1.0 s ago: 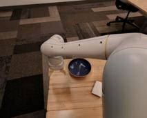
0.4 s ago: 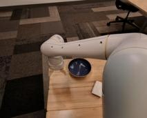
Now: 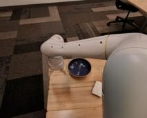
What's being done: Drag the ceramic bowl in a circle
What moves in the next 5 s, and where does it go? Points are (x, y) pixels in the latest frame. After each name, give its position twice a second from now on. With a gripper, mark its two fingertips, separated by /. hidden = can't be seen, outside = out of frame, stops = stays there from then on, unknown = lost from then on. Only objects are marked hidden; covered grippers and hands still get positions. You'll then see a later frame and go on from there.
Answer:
robot's right gripper: (51, 78)/(66, 76) (51, 78)/(66, 76) (51, 78)/(66, 76) (51, 78)/(66, 76) (51, 78)/(66, 76) (51, 78)/(66, 76) (51, 78)/(66, 76) (52, 77)/(66, 76) (56, 74)/(70, 73) (61, 72)/(75, 70) (63, 69)/(75, 67)

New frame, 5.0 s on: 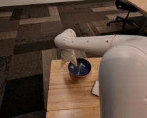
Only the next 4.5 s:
robot's right gripper: (63, 69)/(75, 67) (62, 66)/(74, 64) (65, 62)/(76, 59) (71, 59)/(82, 57) (79, 60)/(90, 58) (82, 64)/(95, 63) (76, 73)/(90, 71) (63, 77)/(76, 73) (58, 72)/(70, 66) (62, 64)/(73, 59)

